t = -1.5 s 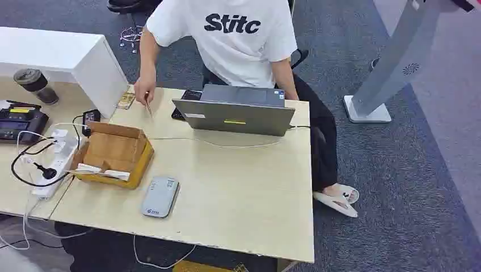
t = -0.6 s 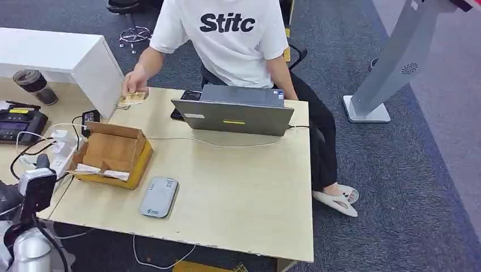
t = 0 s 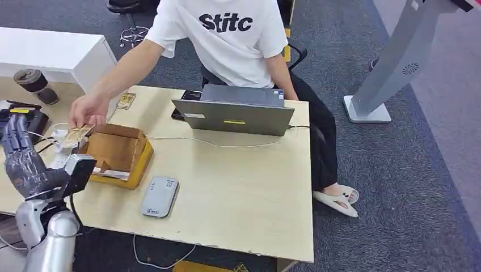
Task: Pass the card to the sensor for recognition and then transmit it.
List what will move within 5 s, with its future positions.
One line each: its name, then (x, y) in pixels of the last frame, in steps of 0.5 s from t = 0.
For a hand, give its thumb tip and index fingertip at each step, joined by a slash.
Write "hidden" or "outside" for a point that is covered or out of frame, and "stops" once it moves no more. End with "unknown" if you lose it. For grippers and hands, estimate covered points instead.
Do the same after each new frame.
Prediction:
gold printed card: (77, 135) (86, 134) (94, 132) (115, 140) (140, 157) (140, 168) (140, 178) (141, 184) (144, 189) (156, 195) (157, 196)
left robot hand: (71, 170)/(22, 116) (84, 156)/(46, 120) (97, 141)/(71, 123) (121, 142)/(106, 133) (144, 160)/(136, 149) (144, 171)/(138, 160) (144, 182)/(140, 171) (145, 188)/(142, 177) (147, 192)/(144, 181) (159, 197)/(159, 185) (161, 198)/(159, 186)
human hand on the left: (80, 125)/(72, 128) (91, 120)/(85, 127) (102, 115)/(97, 125) (124, 109)/(123, 119) (149, 106)/(152, 114) (152, 109)/(154, 116) (154, 112)/(156, 118) (156, 114)/(157, 119) stops

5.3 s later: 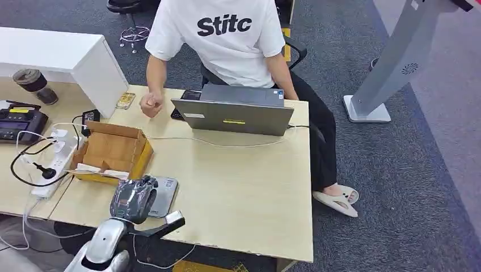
gold printed card: (147, 187) (128, 138) (113, 117) (118, 108) (123, 98) (123, 99) (124, 98) (124, 98) (124, 98) (122, 100) (121, 101)
left robot hand: (153, 191)/(152, 179) (128, 141)/(121, 131) (116, 120)/(111, 108) (115, 118)/(103, 90) (115, 116)/(95, 71) (110, 151)/(87, 109) (85, 162)/(51, 122) (87, 178)/(61, 134) (93, 212)/(85, 164) (91, 235)/(93, 186) (86, 252)/(93, 203)
human hand on the left: (148, 104)/(150, 111) (120, 123)/(101, 133) (123, 117)/(113, 118) (124, 107)/(116, 107) (125, 97)/(119, 96) (123, 97)/(118, 96) (162, 93)/(158, 98) (125, 126)/(110, 132) (125, 125)/(111, 131) (123, 126)/(109, 132) (121, 128)/(107, 134)

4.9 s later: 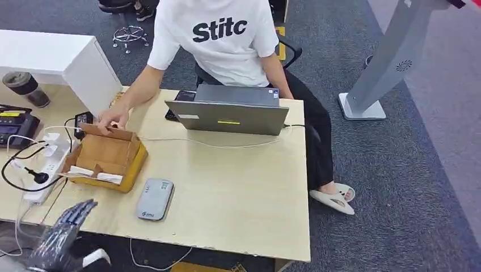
left robot hand: (89, 252)/(96, 202) (75, 255)/(80, 206) (62, 258)/(63, 209) (47, 252)/(47, 203) (38, 234)/(24, 190) (33, 222)/(14, 178) (52, 216)/(44, 171) (82, 205)/(85, 163) (99, 193)/(105, 152) (100, 188)/(103, 146) (102, 185)/(103, 157)
human hand on the left: (120, 128)/(106, 134) (123, 127)/(109, 133) (126, 126)/(112, 132) (126, 129)/(114, 135) (125, 128)/(114, 136) (123, 127)/(115, 134) (122, 126)/(116, 131) (121, 126)/(115, 132) (120, 128)/(113, 134) stops

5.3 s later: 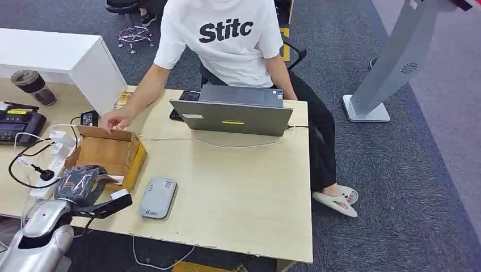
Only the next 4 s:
thin tan card: (104, 178) (110, 177) (104, 157) (81, 171) (49, 198) (14, 175) (27, 141) (42, 129) (60, 102)
left robot hand: (104, 182)/(103, 172) (108, 180)/(106, 170) (103, 162)/(101, 152) (83, 174)/(71, 163) (45, 202)/(31, 193) (10, 182)/(2, 170) (25, 146)/(13, 135) (42, 141)/(30, 125) (61, 147)/(37, 110)
human hand on the left: (117, 128)/(109, 133) (116, 128)/(109, 133) (117, 128)/(105, 135) (91, 151)/(71, 148) (106, 143)/(87, 145) (89, 136)/(74, 145) (43, 128)/(45, 147) (45, 124)/(48, 134) (55, 101)/(61, 106)

